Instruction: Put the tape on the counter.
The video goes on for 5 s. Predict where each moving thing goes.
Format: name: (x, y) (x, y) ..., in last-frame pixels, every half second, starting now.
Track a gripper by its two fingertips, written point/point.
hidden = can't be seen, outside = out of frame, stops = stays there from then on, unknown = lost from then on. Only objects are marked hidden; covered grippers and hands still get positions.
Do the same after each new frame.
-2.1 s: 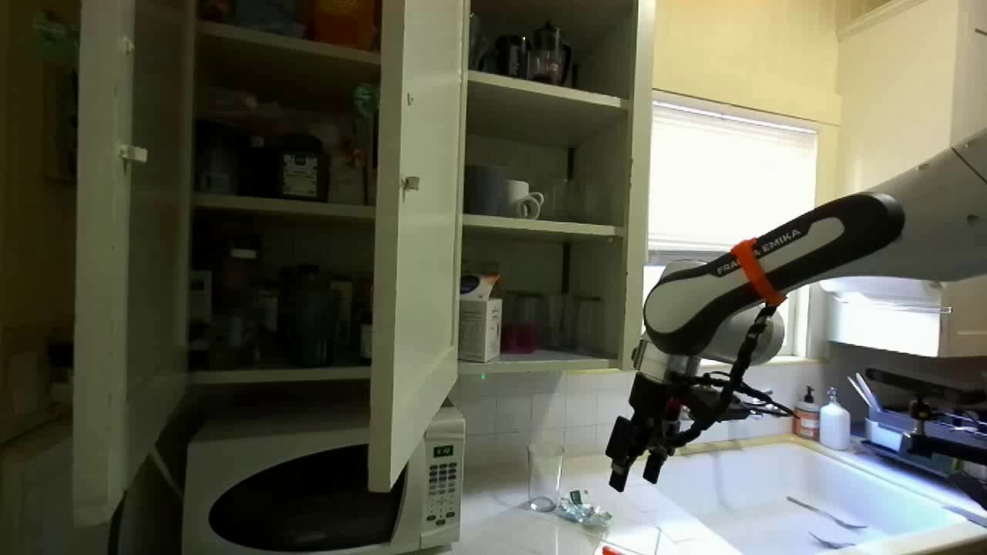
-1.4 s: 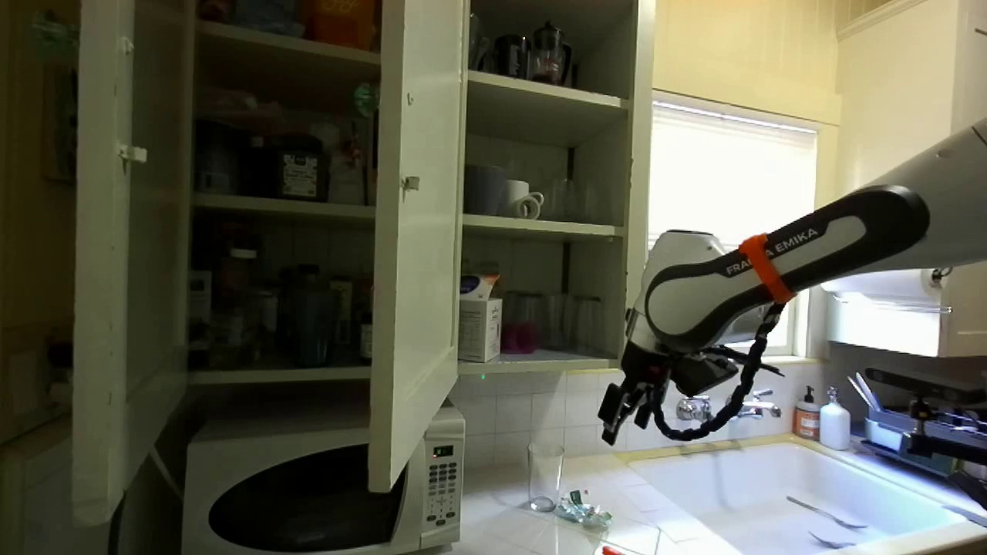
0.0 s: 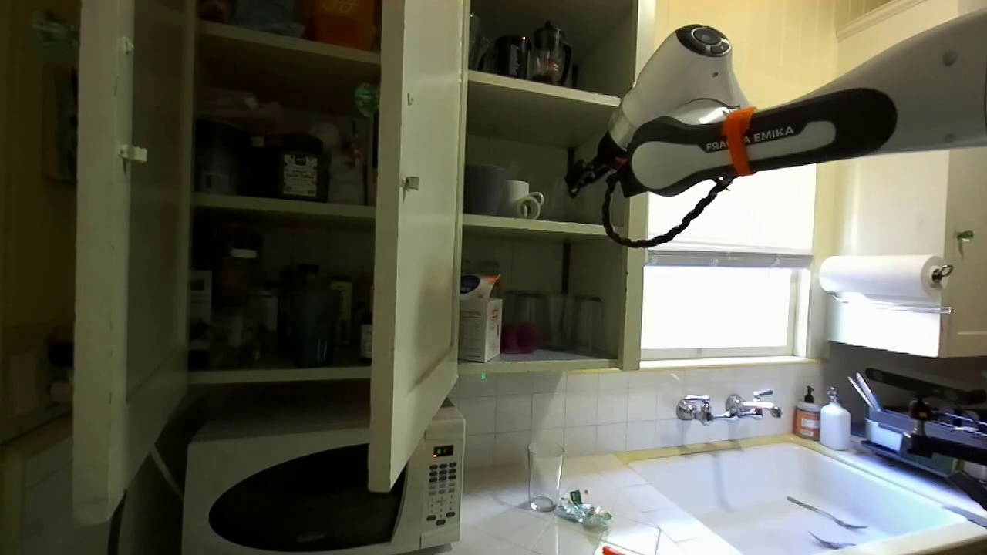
roll of cream tape: (527, 208) (527, 208) (527, 208) (527, 208) (527, 208) (527, 208) (527, 208) (527, 205) (526, 196) (543, 193) (571, 259)
gripper: (608, 184)/(573, 194) (602, 192)/(568, 204) (586, 191)/(552, 204) (582, 191)/(547, 203) (571, 198)/(537, 210) (562, 200)/(529, 213) (546, 205)/(526, 214) (533, 203)/(527, 206) (541, 185)/(535, 187) (557, 187)/(551, 191) (569, 236)/(565, 240)

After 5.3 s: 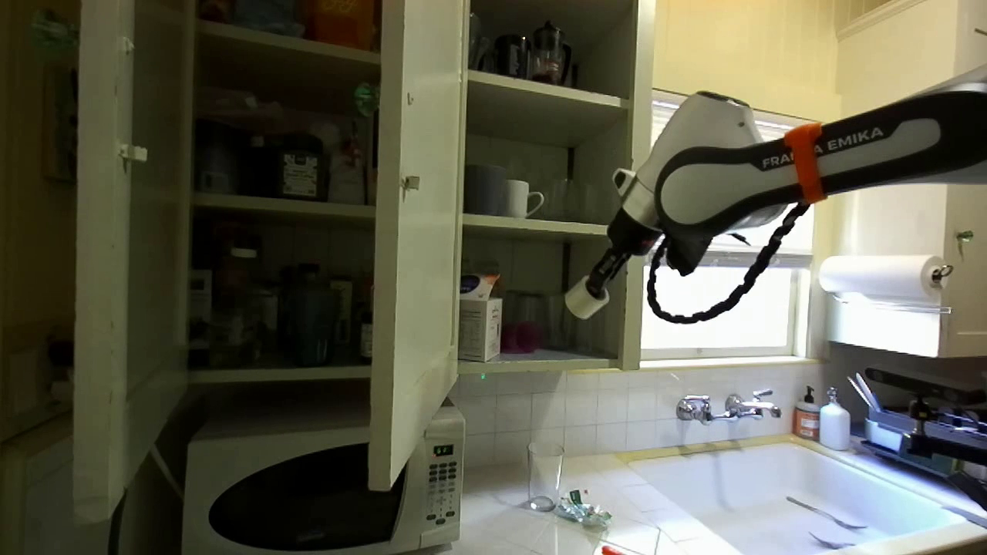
roll of cream tape: (586, 298) (669, 424) (717, 526) (684, 500) (653, 490) (629, 519) (618, 526) (608, 534) (603, 530) (592, 523) (594, 527)
gripper: (592, 292)/(588, 296) (678, 422)/(675, 426) (728, 517)/(722, 521) (690, 485)/(682, 486) (676, 485)/(668, 486) (637, 520)/(631, 523) (616, 520)/(611, 523) (617, 526)/(612, 530) (613, 522)/(609, 527) (602, 513)/(598, 517) (604, 517)/(600, 521)

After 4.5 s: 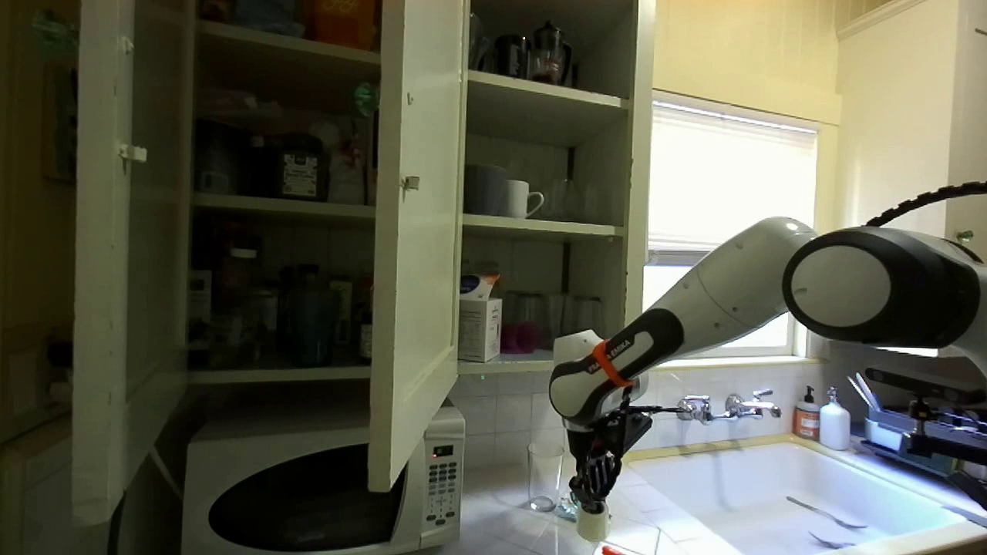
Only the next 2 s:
roll of cream tape: (592, 523) (594, 527) (587, 535) (579, 544) (580, 543)
gripper: (602, 513)/(598, 517) (604, 517)/(600, 521) (595, 523)/(591, 527) (588, 532)/(584, 537) (601, 520)/(584, 536)

